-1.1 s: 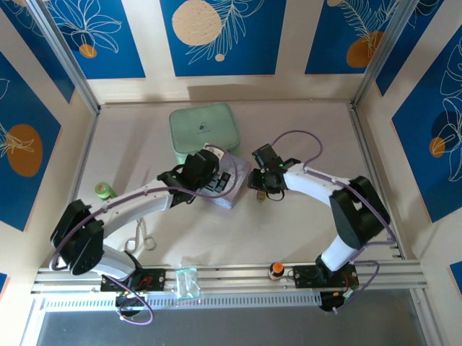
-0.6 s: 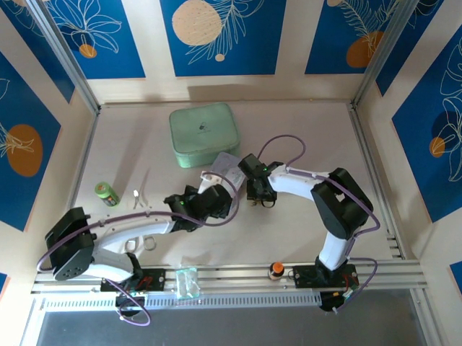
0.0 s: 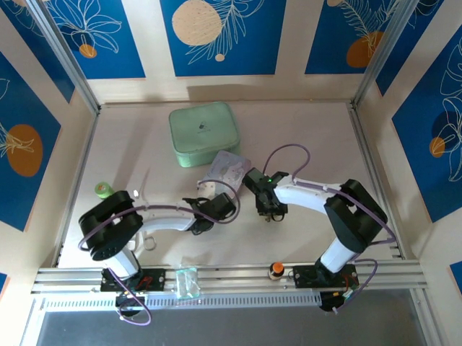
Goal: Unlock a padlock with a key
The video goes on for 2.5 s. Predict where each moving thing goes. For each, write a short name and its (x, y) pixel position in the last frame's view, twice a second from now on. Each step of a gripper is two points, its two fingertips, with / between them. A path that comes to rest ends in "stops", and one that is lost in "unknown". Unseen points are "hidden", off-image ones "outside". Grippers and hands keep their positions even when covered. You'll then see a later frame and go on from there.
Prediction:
small brass padlock with key: (268, 216) (272, 217) (276, 217) stops
left gripper: (230, 200)/(227, 214) (189, 192)/(201, 201) (148, 184)/(175, 187) (119, 177)/(156, 176) (122, 172)/(159, 171) (124, 168)/(162, 167)
right gripper: (264, 213)/(271, 212) (285, 193)/(292, 192) (306, 173)/(312, 172) (321, 158)/(326, 157) (316, 155)/(322, 154) (313, 152)/(318, 151)

